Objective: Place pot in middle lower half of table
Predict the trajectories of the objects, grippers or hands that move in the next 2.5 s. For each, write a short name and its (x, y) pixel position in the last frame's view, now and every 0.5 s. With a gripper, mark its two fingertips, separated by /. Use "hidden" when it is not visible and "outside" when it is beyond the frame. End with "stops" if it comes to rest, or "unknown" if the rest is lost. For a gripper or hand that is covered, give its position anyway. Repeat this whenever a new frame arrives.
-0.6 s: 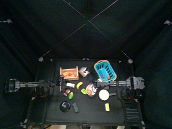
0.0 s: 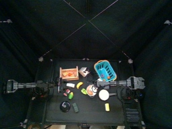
silver pot: (91, 91) (91, 93) (91, 95) (89, 99) (87, 102) (85, 102)
brown toy food: (90, 92) (90, 95) (89, 96) (88, 100) (86, 103) (84, 104)
robot's right gripper: (94, 86)/(94, 86) (93, 89)/(94, 88) (93, 89)/(93, 89) (91, 95)/(91, 94) (88, 96)/(88, 96) (86, 98)/(87, 97)

